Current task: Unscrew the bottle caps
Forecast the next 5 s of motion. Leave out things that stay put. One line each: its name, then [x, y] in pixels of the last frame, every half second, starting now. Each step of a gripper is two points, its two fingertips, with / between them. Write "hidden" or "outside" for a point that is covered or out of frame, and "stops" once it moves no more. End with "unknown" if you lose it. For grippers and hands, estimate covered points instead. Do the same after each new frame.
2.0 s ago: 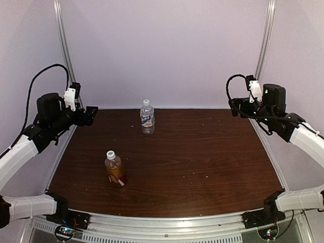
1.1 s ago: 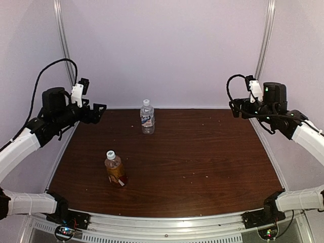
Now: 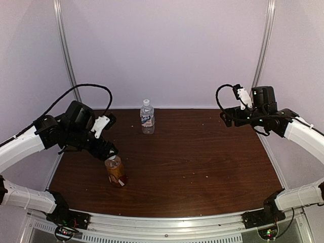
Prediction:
tea bottle with gold and red label: [116, 170] [116, 170] [118, 169] [131, 162] [156, 152] [169, 154] [171, 155] [172, 156] stops
robot's left gripper: [106, 144]/[117, 152] [109, 151]/[117, 157] [112, 154]/[116, 157] [126, 142]/[130, 146] [147, 128]/[147, 132] [158, 133]/[157, 138] [160, 132]/[159, 137] [160, 134]/[159, 139] [160, 134]/[159, 140] [159, 134]/[158, 140] [159, 133]/[157, 142]
robot's right gripper: [220, 115]/[238, 111] [220, 116]/[238, 111] [220, 117]/[238, 112] [211, 119]/[227, 112] [191, 136]/[197, 124] [175, 157]/[174, 143] [169, 164]/[165, 151] [167, 161]/[163, 151] stops

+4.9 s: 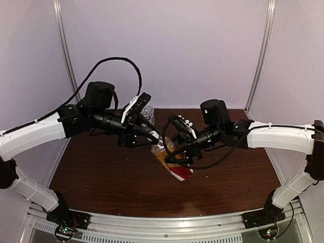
tea bottle with gold and red label: [171, 158] [171, 158] [171, 154] [171, 149] [171, 144] [172, 144] [172, 151] [172, 153] [172, 149] [171, 143] [172, 146]
robot's left gripper: [159, 133]/[157, 141] [155, 124]/[153, 138] [157, 127]/[156, 134] [157, 127]/[156, 131] [153, 120]/[157, 120] [151, 114]/[160, 117] [156, 115]/[157, 129] [161, 123]/[160, 130] [159, 117]/[160, 121] [154, 114]/[158, 114] [144, 105]/[150, 113]
robot's right gripper: [165, 161]/[162, 153] [166, 161]/[162, 153] [165, 158]/[162, 150] [165, 157]/[162, 149] [163, 146]/[165, 138] [164, 147]/[167, 138] [167, 155]/[163, 147] [167, 156]/[163, 148] [165, 151]/[164, 143] [164, 143]/[166, 135] [166, 149]/[166, 141]

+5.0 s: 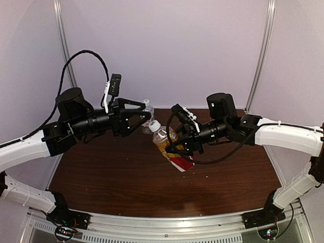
tea bottle with gold and red label: [172, 147] [173, 150] [173, 151] [171, 144] [171, 137] [173, 145] [174, 151] [174, 152] [173, 148] [174, 137] [173, 135]
robot's left gripper: [145, 106]/[150, 115] [161, 122]/[160, 131] [161, 120]/[160, 127] [158, 115]/[160, 118] [156, 109]/[161, 108] [150, 102]/[156, 112] [162, 116]/[160, 128] [162, 120]/[160, 128] [162, 121]/[160, 126] [156, 105]/[160, 105] [155, 105]/[163, 105]
robot's right gripper: [167, 150]/[166, 142] [169, 152]/[165, 145] [168, 153]/[164, 146] [164, 145]/[165, 138] [164, 136]/[168, 129] [168, 149]/[167, 140] [170, 155]/[165, 147] [170, 155]/[164, 147] [169, 153]/[164, 146] [165, 133]/[169, 125] [167, 131]/[173, 123]

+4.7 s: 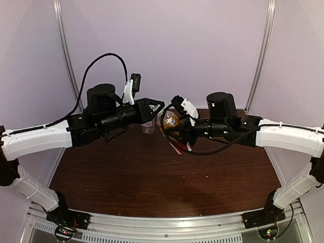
tea bottle with gold and red label: [174, 131] [173, 139] [172, 146] [171, 150] [172, 149] [171, 142] [173, 134] [174, 134] [173, 140] [174, 144] [174, 148]
robot's left gripper: [158, 104]/[163, 104] [148, 102]/[157, 105] [157, 104]/[153, 118] [164, 111]/[156, 124] [161, 117]/[156, 125] [159, 113]/[157, 117] [160, 102]/[163, 103] [158, 104]/[166, 108] [151, 100]/[155, 113] [163, 110]/[158, 125] [164, 116]/[160, 123]
robot's right gripper: [167, 131]/[172, 123] [166, 138]/[170, 128] [168, 152]/[165, 142] [168, 154]/[162, 145] [169, 153]/[163, 144] [166, 145]/[164, 136] [166, 131]/[170, 122] [167, 132]/[171, 123] [168, 145]/[167, 135] [171, 152]/[165, 143] [171, 152]/[165, 143]

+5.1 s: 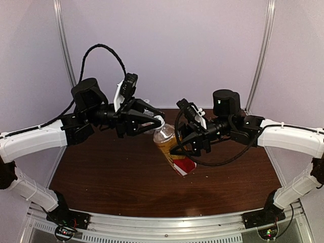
tea bottle with gold and red label: [174, 148] [173, 137] [173, 134] [174, 136] [173, 144] [173, 147] [173, 147] [174, 140] [175, 134] [176, 131] [173, 141]
robot's left gripper: [164, 116]/[161, 122] [159, 105]/[160, 107] [156, 103]/[161, 103] [147, 98]/[156, 103] [151, 101]/[149, 118] [162, 112]/[156, 123] [160, 114]/[157, 120] [159, 104]/[161, 107] [158, 103]/[162, 104] [153, 102]/[164, 107] [152, 100]/[154, 118]
robot's right gripper: [171, 151]/[165, 142] [165, 137]/[167, 127] [166, 131]/[171, 123] [167, 138]/[170, 129] [169, 148]/[165, 139] [170, 150]/[164, 141] [170, 150]/[164, 142] [166, 137]/[167, 128] [166, 133]/[171, 125] [169, 130]/[174, 122] [168, 145]/[166, 135]

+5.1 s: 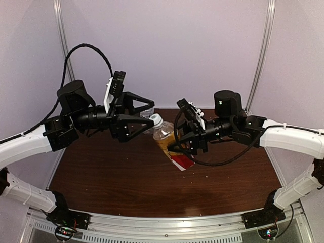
tea bottle with gold and red label: [173, 144] [172, 147] [172, 147] [173, 139] [173, 133] [174, 136] [173, 143] [173, 150] stops
robot's left gripper: [154, 104]/[153, 123] [160, 113]/[157, 127] [162, 116]/[160, 123] [160, 109]/[161, 113] [154, 104]/[160, 106] [146, 96]/[156, 104] [146, 98]/[148, 116] [156, 109]/[151, 127] [160, 117]/[154, 129] [160, 117]/[154, 129] [160, 120]/[156, 128]
robot's right gripper: [168, 148]/[166, 138] [168, 150]/[164, 141] [168, 150]/[164, 141] [166, 141]/[166, 132] [165, 133]/[170, 124] [166, 138]/[169, 129] [168, 151]/[165, 141] [170, 155]/[164, 145] stops

